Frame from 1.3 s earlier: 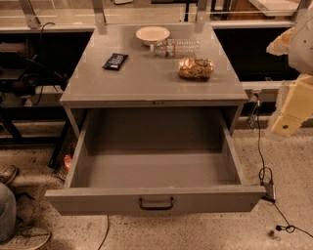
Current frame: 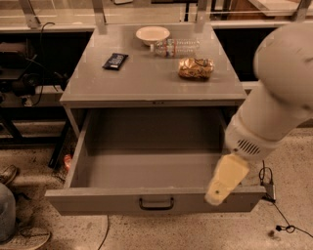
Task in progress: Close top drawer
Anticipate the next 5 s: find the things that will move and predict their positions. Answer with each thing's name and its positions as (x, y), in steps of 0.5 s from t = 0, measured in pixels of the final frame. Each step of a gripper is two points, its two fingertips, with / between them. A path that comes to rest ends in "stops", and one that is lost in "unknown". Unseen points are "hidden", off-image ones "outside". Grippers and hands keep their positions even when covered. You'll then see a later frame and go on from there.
gray drawer with black handle: (155, 160) (155, 160) (155, 160) (155, 160) (155, 160) (155, 150) (156, 143) (155, 132) (155, 123) (155, 116) (154, 113)
robot gripper with yellow fingers: (211, 202)/(215, 195) (197, 214)/(202, 207) (202, 220)/(206, 213) (211, 222)/(214, 215) (211, 221)/(214, 214) (208, 210)/(210, 204) (200, 187)/(202, 181) (190, 172)/(193, 167) (185, 166)/(188, 160) (182, 164)/(184, 158) (183, 155)/(186, 149)

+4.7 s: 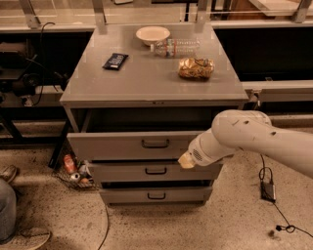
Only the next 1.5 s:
gray drawer with black handle: (155, 114) (154, 113) (155, 108) (154, 107)
robot gripper with yellow fingers: (180, 163)/(183, 157) (185, 151)/(188, 146) (187, 144)/(190, 139) (188, 140)/(191, 135)

